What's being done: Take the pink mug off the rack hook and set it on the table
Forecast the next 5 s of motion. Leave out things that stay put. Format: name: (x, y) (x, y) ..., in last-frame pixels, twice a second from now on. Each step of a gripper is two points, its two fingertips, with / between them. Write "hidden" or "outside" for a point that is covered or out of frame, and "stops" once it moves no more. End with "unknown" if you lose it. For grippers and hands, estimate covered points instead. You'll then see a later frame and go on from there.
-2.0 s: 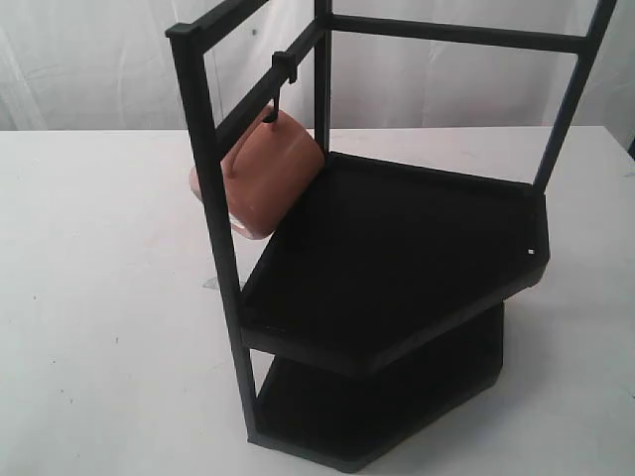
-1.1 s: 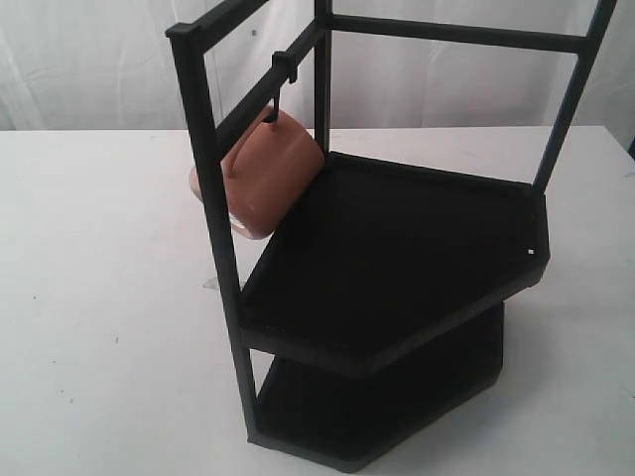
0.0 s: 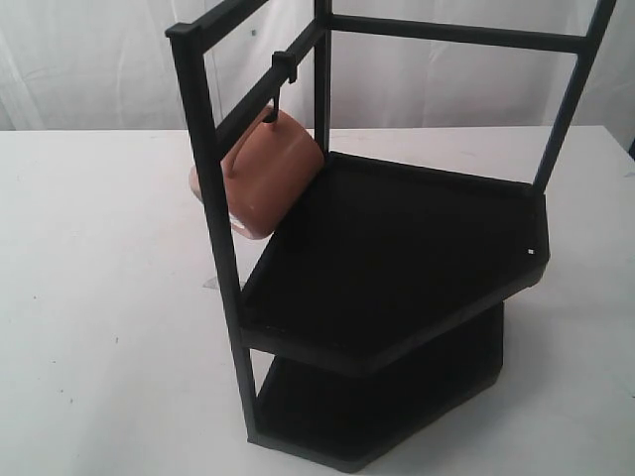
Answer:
robot's left gripper: outside outside (57, 105)/(62, 108) (168, 147)/(171, 152) (175, 141)/(178, 146) (156, 134)/(160, 136) (141, 119)/(170, 136) (149, 128)/(191, 151) (172, 127)/(213, 161) (181, 139)/(220, 172) (182, 135)/(230, 176)

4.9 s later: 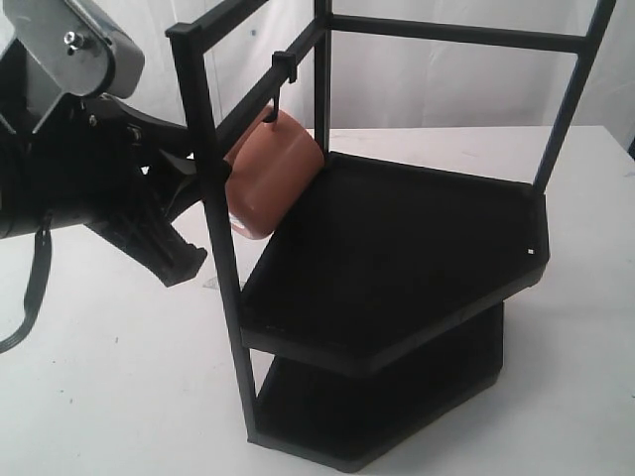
pink mug: (259, 173) (259, 173) (266, 176) (266, 176) (267, 176) (268, 169) (267, 162) (255, 163) (256, 165) (262, 172) (262, 176)
robot's left gripper: (185, 139)/(226, 173) (182, 125)/(240, 174) (206, 128)/(258, 185) (225, 144)/(244, 166) (217, 136)/(252, 175) (225, 150)/(263, 193) (245, 173)/(257, 188) (246, 183)/(249, 187) (182, 108)/(186, 112) (125, 97)/(130, 99) (243, 165)/(244, 170)

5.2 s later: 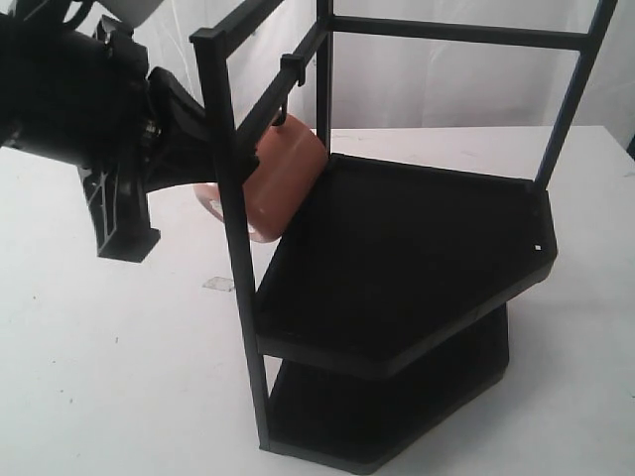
pink mug: (262, 176) (267, 170) (271, 164) (273, 166) (274, 171) (274, 166) (268, 151) (228, 131) (159, 122) (133, 101) (172, 139)
black two-tier rack: (396, 239) (396, 239) (396, 239) (397, 239) (399, 240) (399, 240) (403, 241) (409, 243) stops
robot's left gripper: (243, 155)/(249, 168) (217, 121)/(246, 160) (233, 142)/(263, 175) (238, 135)/(269, 164) (242, 131)/(270, 158) (250, 136)/(264, 150) (233, 99)/(249, 113) (222, 98)/(237, 114) (111, 83)/(132, 92) (83, 77)/(104, 77) (115, 106)/(135, 106)

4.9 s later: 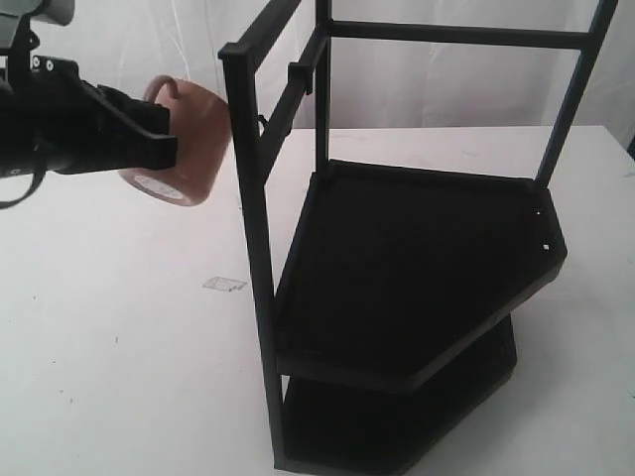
pink mug: (178, 142) (148, 127) (184, 208) (239, 225) (262, 215) (244, 236) (233, 246) (239, 249) stops
robot's left gripper: (142, 109)/(162, 111) (108, 119)/(126, 118) (172, 191)/(188, 190) (219, 199)/(234, 203) (248, 211)/(262, 219) (226, 228)/(240, 233) (216, 260)/(236, 270) (218, 253)/(248, 269) (142, 161)/(158, 167) outside (51, 225)/(55, 229)

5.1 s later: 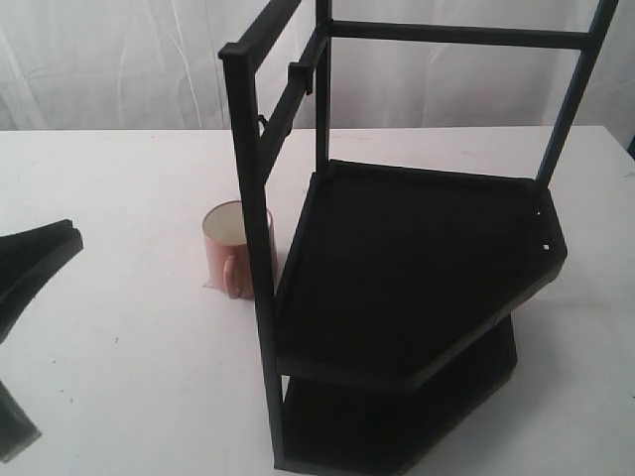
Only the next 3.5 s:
robot's left gripper: (67, 234)/(72, 239) (63, 278)/(67, 282) outside outside outside outside stops

